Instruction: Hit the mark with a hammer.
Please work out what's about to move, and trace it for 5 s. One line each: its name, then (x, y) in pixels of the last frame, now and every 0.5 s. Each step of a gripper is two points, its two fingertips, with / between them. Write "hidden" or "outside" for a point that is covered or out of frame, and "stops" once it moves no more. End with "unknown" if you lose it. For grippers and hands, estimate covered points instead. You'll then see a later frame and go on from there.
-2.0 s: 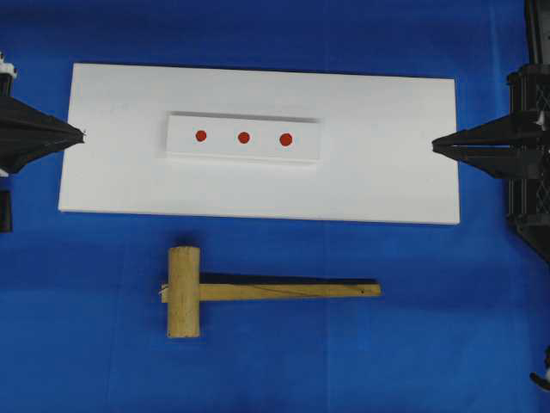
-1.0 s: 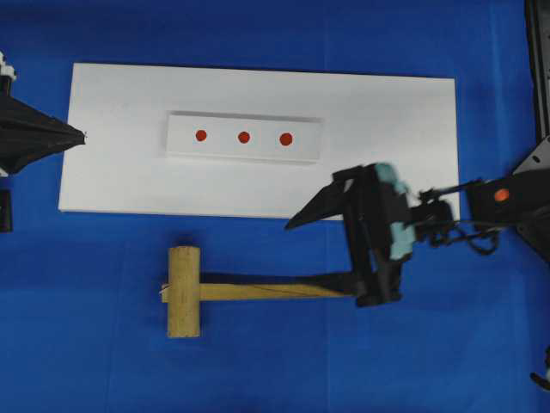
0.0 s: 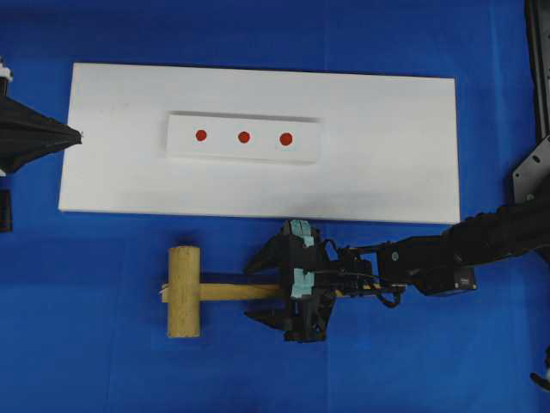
wooden mallet: (270, 292) (272, 294) (272, 289) (268, 250) (271, 179) (271, 141) (268, 130) (264, 120) (263, 115) stops
left gripper: (82, 134)/(82, 141) (82, 135)/(82, 142) (82, 136)/(82, 143) (82, 136)/(82, 143) (83, 136)/(83, 143) (83, 133)/(83, 142) (82, 127)/(82, 139) (81, 121)/(81, 136) (102, 113)/(103, 139) (140, 105)/(142, 145) (174, 99)/(177, 149)
right gripper: (244, 271)/(244, 313) (244, 282)/(244, 308) (246, 279)/(247, 300) (246, 238)/(246, 259) (245, 168)/(244, 189) (242, 129)/(242, 151) (236, 116)/(240, 139) (230, 104)/(237, 128) (228, 98)/(235, 123) stops

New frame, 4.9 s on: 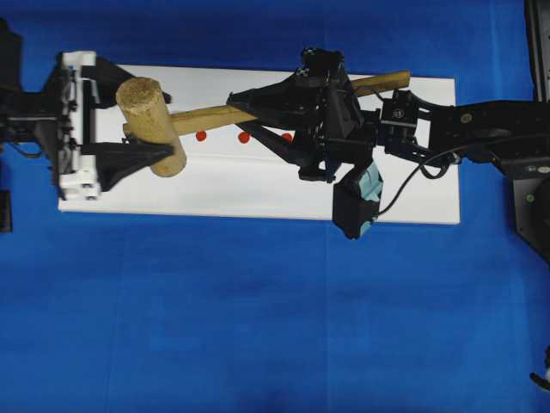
wooden mallet: (263, 115) (262, 112) (259, 113) (253, 115) (240, 120) (229, 125) (228, 128) (228, 130) (230, 129) (257, 128) (285, 135)
left gripper: (171, 98)/(174, 150) (186, 105)/(189, 145) (186, 108)/(189, 145) (179, 110)/(182, 147) (164, 115)/(166, 153) (153, 120)/(153, 159) (150, 123)/(150, 161) (150, 124)/(150, 162) (148, 117)/(148, 167) (113, 115)/(112, 169) (71, 119)/(68, 171)
right gripper: (228, 98)/(235, 123) (228, 96)/(235, 120) (227, 96)/(232, 123) (230, 91)/(235, 134) (248, 96)/(252, 148) (255, 102)/(258, 155) (254, 116)/(253, 141) (254, 119)/(252, 139) (254, 120)/(252, 137) (280, 120)/(278, 138) (304, 128)/(300, 145)

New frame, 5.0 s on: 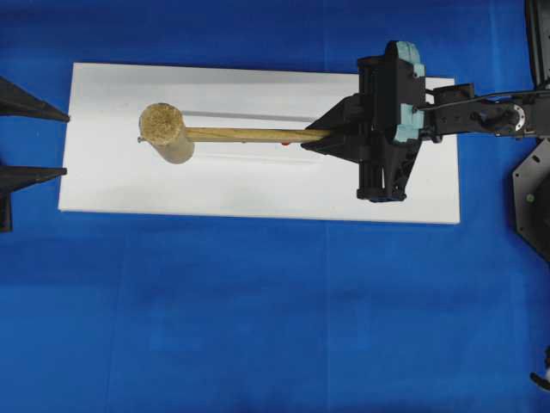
wooden mallet: (286, 135) (292, 95) (287, 122) (293, 127) (323, 109) (340, 109) (356, 109) (366, 118) (372, 132) (378, 133) (382, 116)
right gripper: (305, 128)/(301, 145) (310, 94)/(303, 111) (311, 120)/(305, 136) (319, 125)/(313, 141) (349, 108)/(342, 125) (364, 109)/(357, 126) (379, 109)/(372, 126) (388, 118)/(381, 134) (394, 131)/(387, 147) (398, 131)/(391, 147) (399, 115)/(391, 131)

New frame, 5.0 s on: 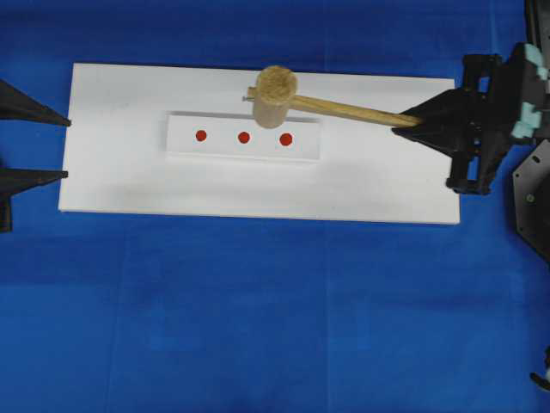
wooden mallet: (382, 115) (324, 129) (286, 138) (286, 138) (285, 138) (285, 138) (285, 139) (285, 143) (285, 149) (285, 134) (285, 140)
left gripper: (71, 123)/(68, 175) (72, 123)/(68, 175) (74, 123)/(71, 175) (107, 113)/(107, 169) (159, 107)/(162, 157) (185, 115)/(187, 156) (198, 121)/(199, 157) (198, 125)/(199, 161) (198, 128)/(199, 163) (197, 124)/(201, 153) (196, 143)/(201, 157)
right gripper: (399, 114)/(391, 130) (341, 124)/(337, 141) (302, 131)/(297, 147) (301, 131)/(297, 147) (301, 131)/(297, 147) (301, 131)/(297, 148) (301, 133)/(297, 149) (299, 136)/(297, 153) (297, 110)/(294, 156) (296, 111)/(293, 161) (292, 111)/(290, 161)

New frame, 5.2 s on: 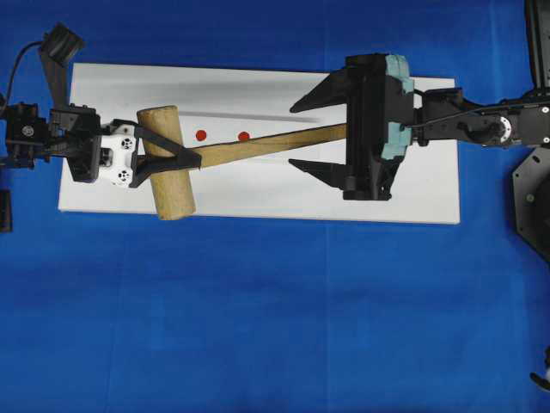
wooden mallet: (285, 145) (286, 151) (287, 154) (288, 151) (303, 149) (319, 147) (325, 150) (317, 184) (300, 229) (280, 269) (269, 284)
left gripper: (196, 153)/(201, 160) (198, 160)/(202, 167) (198, 160)/(203, 167) (199, 157)/(205, 165) (177, 154)/(185, 167) (155, 151)/(163, 168) (148, 141)/(152, 178) (149, 132)/(149, 181) stops
right gripper: (290, 110)/(288, 161) (276, 120)/(278, 160) (276, 142)/(278, 163) (278, 139)/(278, 160) (296, 138)/(296, 159) (315, 137)/(314, 157) (322, 139)/(321, 160) (317, 173)/(316, 194) (301, 219)/(301, 238) (280, 259)/(280, 279) (272, 274)/(273, 292)

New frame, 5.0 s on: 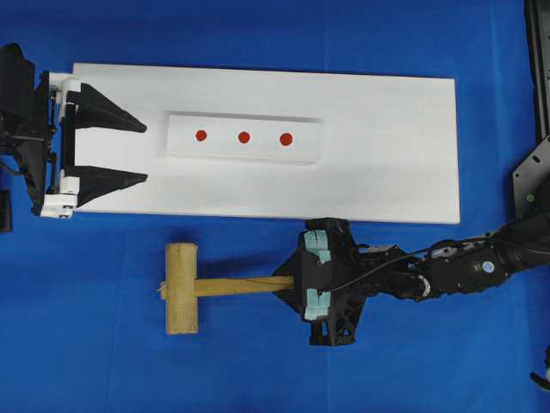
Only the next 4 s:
left gripper: (146, 128)/(147, 177) (146, 125)/(148, 173) (146, 125)/(148, 173) (146, 125)/(147, 173) (145, 125)/(147, 174) (145, 125)/(147, 174) (112, 115)/(112, 168) (73, 118)/(70, 173) (54, 132)/(50, 185)
right gripper: (272, 274)/(272, 293) (282, 276)/(282, 296) (279, 278)/(279, 297) (279, 247)/(280, 280) (279, 215)/(280, 264) (301, 133)/(295, 181) (363, 110)/(359, 164) (423, 108)/(420, 164) (448, 122)/(446, 174)

